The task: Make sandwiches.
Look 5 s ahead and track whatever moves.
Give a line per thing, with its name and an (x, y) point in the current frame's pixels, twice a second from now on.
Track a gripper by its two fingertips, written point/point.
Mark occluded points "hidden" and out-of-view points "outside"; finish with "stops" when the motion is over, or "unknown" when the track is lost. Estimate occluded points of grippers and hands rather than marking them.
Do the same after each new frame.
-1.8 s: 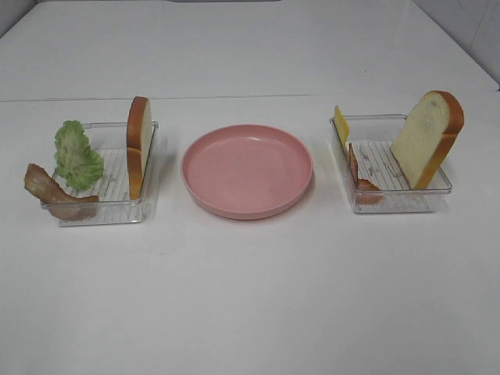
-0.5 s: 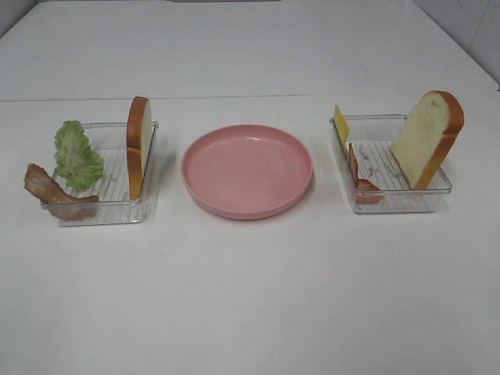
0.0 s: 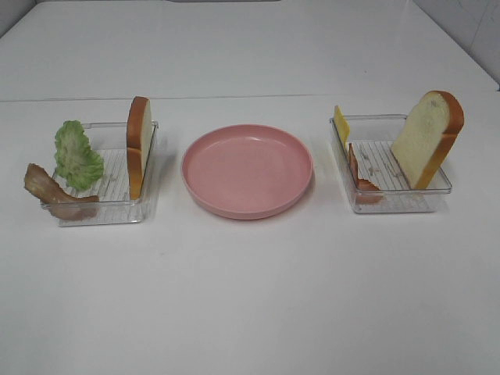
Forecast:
left gripper: outside outside outside outside outside outside outside outside (62, 84)/(133, 87) (87, 102)/(138, 106) (112, 121)/(143, 126)

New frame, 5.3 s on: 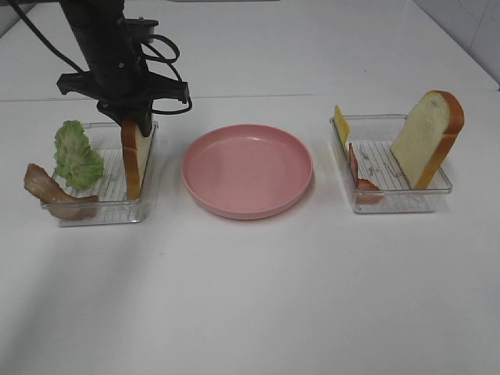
white bread slice: (137, 150) (135, 142) (183, 87) (255, 123) (261, 146) (257, 160) (248, 173) stops
left gripper: (125, 130)/(146, 136) (119, 115)/(143, 123) (159, 65)/(185, 68) (227, 107)/(252, 106) (229, 134)/(267, 124) (219, 148)/(273, 129) (182, 114)/(232, 107) (111, 79)/(167, 77) (87, 101)/(142, 102) (64, 123)/(117, 126) (54, 138)/(96, 142)

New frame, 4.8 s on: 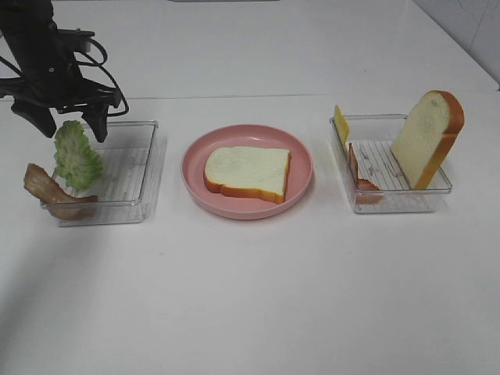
green lettuce leaf: (77, 155) (78, 157) (79, 158) (90, 142) (164, 74) (195, 102) (226, 131) (243, 141) (257, 148) (257, 155) (242, 159)
left gripper: (50, 137)/(102, 141) (59, 139)/(88, 142) (67, 141)/(75, 143) (81, 124)/(88, 127) (150, 57)/(158, 57) (187, 86)/(194, 85) (223, 114)/(230, 113) (241, 124)/(248, 123) (255, 132)/(263, 130) (246, 145)/(266, 138) (205, 133)/(247, 124)

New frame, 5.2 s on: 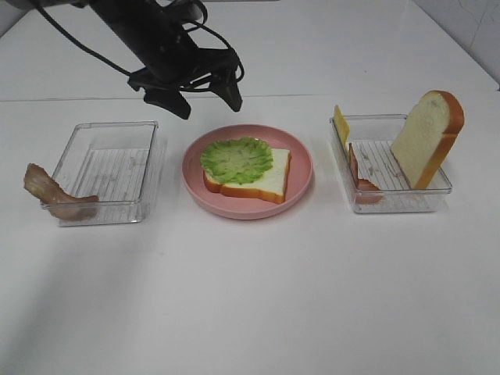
brown bacon strip: (57, 196) (57, 196) (57, 196) (57, 196) (57, 196) (57, 196) (57, 196) (63, 189) (106, 142) (170, 113) (228, 132)
left gripper: (186, 119)/(237, 111) (109, 98)/(163, 108) (59, 85)/(110, 94) (0, 105)/(49, 113) (3, 151)/(46, 158) (15, 169)/(55, 172) (29, 184)/(61, 185) (46, 173)/(57, 177) (95, 128)/(104, 131) (168, 103)/(176, 103) (229, 123)/(237, 123)

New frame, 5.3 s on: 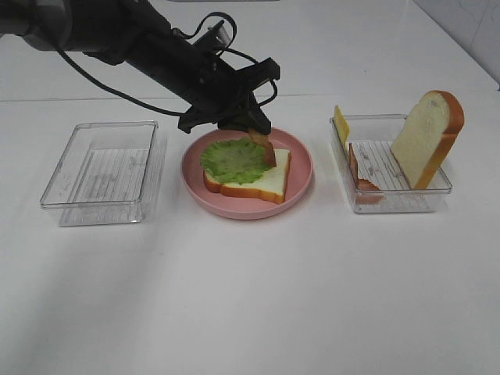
brown bacon strip: (259, 142) (246, 155) (241, 163) stops
left gripper: (261, 134)/(269, 133) (234, 145)/(245, 144) (195, 138)/(246, 140) (74, 52)/(145, 64) outside outside outside outside outside outside outside
right gripper: outside outside outside outside outside outside outside outside outside (452, 141)/(498, 146) (400, 126)/(450, 131)

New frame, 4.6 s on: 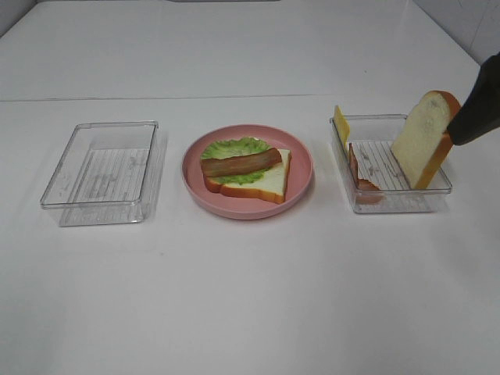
reddish bacon strip: (361, 179) (361, 179) (361, 179) (361, 179) (361, 179) (361, 179) (363, 174) (343, 107) (249, 89) (205, 108) (219, 133)
right gripper: (452, 141)/(498, 146) (387, 122)/(437, 127) (343, 133)/(388, 138) (340, 156)/(377, 159) (343, 160)/(369, 162) (342, 166)/(365, 168) (352, 163)/(359, 163) (344, 94)/(349, 96) (255, 68)/(259, 72) (206, 88)/(211, 93) (225, 116)/(235, 121)

